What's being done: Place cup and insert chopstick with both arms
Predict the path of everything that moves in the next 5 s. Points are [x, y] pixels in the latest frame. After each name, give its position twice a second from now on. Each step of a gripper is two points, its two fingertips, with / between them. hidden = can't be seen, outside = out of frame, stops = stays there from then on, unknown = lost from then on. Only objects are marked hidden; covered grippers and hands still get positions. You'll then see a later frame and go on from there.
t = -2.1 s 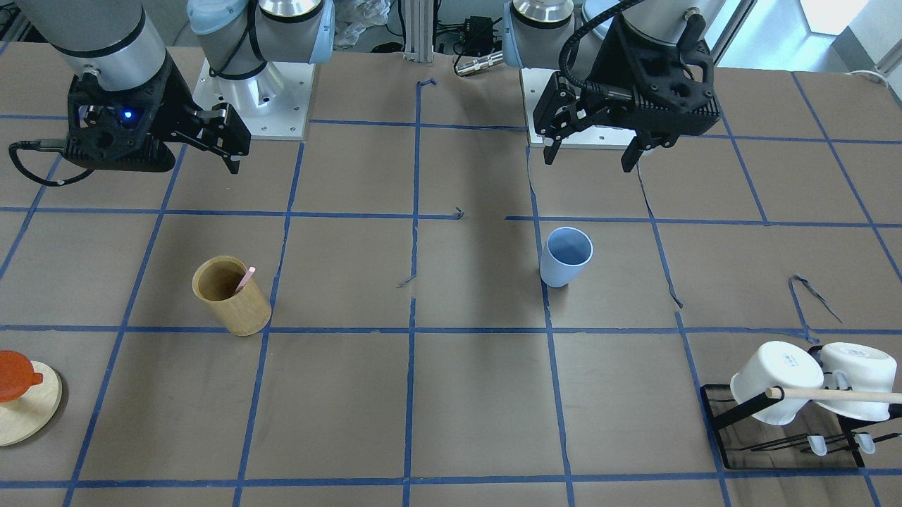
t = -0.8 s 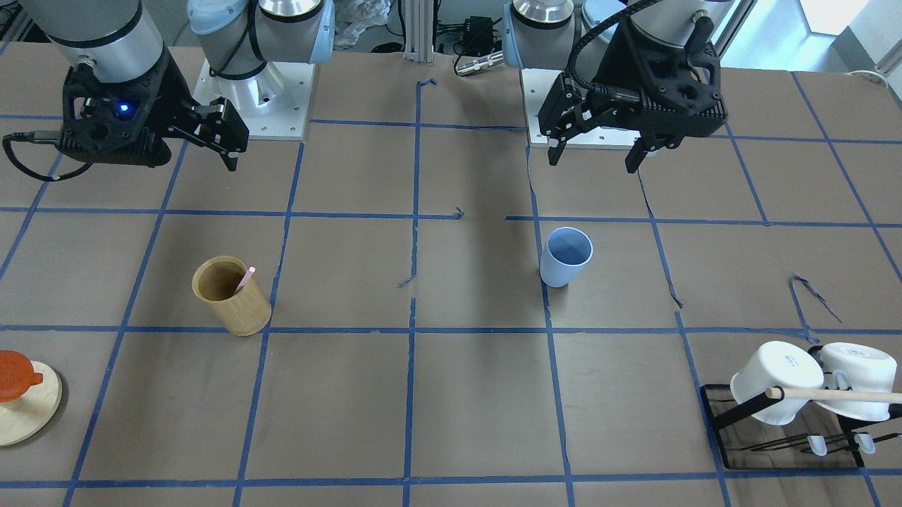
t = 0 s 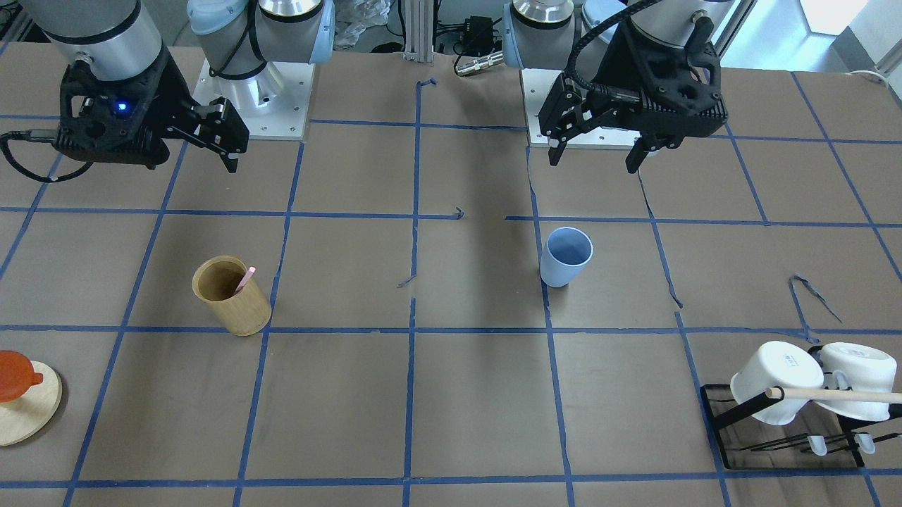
robot's left gripper: [627, 167]/[556, 161] [628, 167]/[557, 161] [627, 168]/[556, 162] [626, 168]/[556, 162] [625, 168]/[555, 162] [619, 167]/[552, 161] [608, 171]/[545, 165] [607, 193]/[548, 186] [588, 232]/[536, 223] [575, 241]/[526, 232] [570, 243]/[527, 235]
robot's right gripper: [231, 168]/[157, 165] [230, 167]/[156, 164] [230, 166]/[156, 164] [231, 167]/[157, 165] [233, 170]/[160, 168] [234, 194]/[161, 192] [249, 239]/[176, 241] [268, 263]/[201, 268] [270, 265]/[217, 270] [264, 267]/[229, 272] [254, 272]/[238, 274]

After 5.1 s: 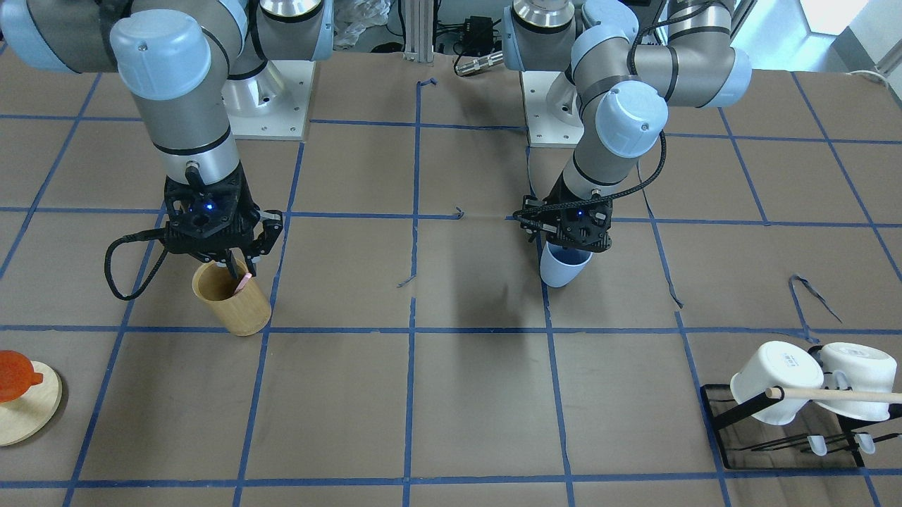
light blue cup: [565, 256] [564, 261] [558, 267] [501, 280] [444, 293] [417, 300] [411, 301] [405, 303] stops
tan bamboo cup: [233, 296] [233, 296] [234, 295] [248, 282] [262, 269] [264, 265] [257, 268] [250, 270] stops
pink chopstick: [242, 283] [242, 285] [241, 286] hidden hidden hidden hidden hidden hidden [245, 268] [300, 280]
robot's left gripper: [567, 243]/[529, 236] [549, 242]/[546, 242] [542, 250]/[539, 249] [458, 257]/[455, 257] [405, 283]/[402, 283] [403, 291]/[400, 291] [416, 290]/[387, 297] [426, 288]/[375, 300] [459, 295]/[399, 304] [552, 262]/[484, 258] [630, 222]/[560, 210]
robot's right gripper: [254, 273]/[237, 275] [253, 275]/[236, 278] [259, 278]/[242, 281] [262, 280]/[245, 283] [257, 283]/[246, 285] [252, 285]/[246, 286] [243, 284]/[237, 286] [236, 286]/[229, 288] [218, 283]/[210, 285] [233, 263]/[224, 265] [319, 258]/[310, 261]

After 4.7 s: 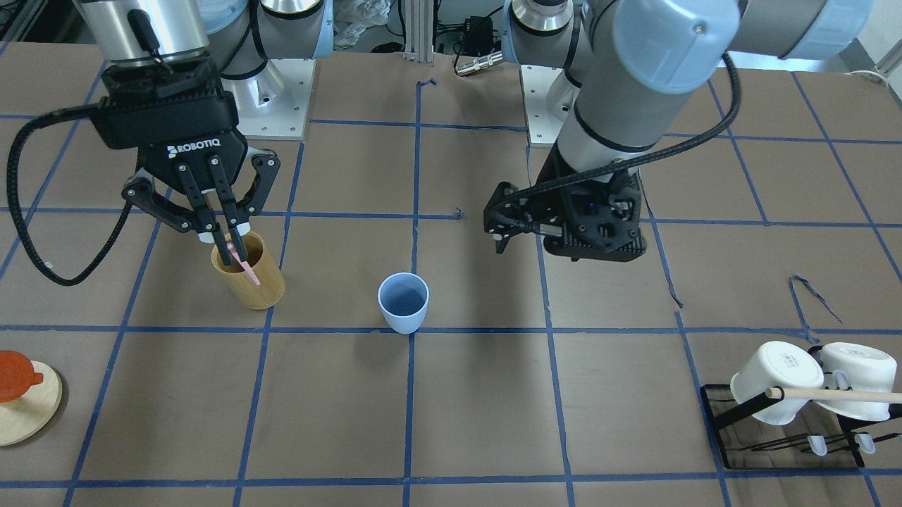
pink chopstick: [245, 268] [333, 288] [381, 296] [403, 290] [409, 286] [407, 292] [405, 304] [403, 315] stops
robot's left gripper: [592, 245]/[523, 237] [636, 209]/[566, 198] [639, 176]/[569, 172] [638, 159]/[568, 155] stops
robot's right gripper: [261, 258]/[252, 260] [354, 266]/[346, 270] [388, 288]/[381, 291] [412, 278]/[405, 281] [418, 273]/[411, 276] [416, 270]/[410, 273] [424, 265]/[404, 275] [418, 238]/[352, 265] [349, 188]/[274, 202] [285, 137]/[211, 141] [238, 112]/[164, 110]

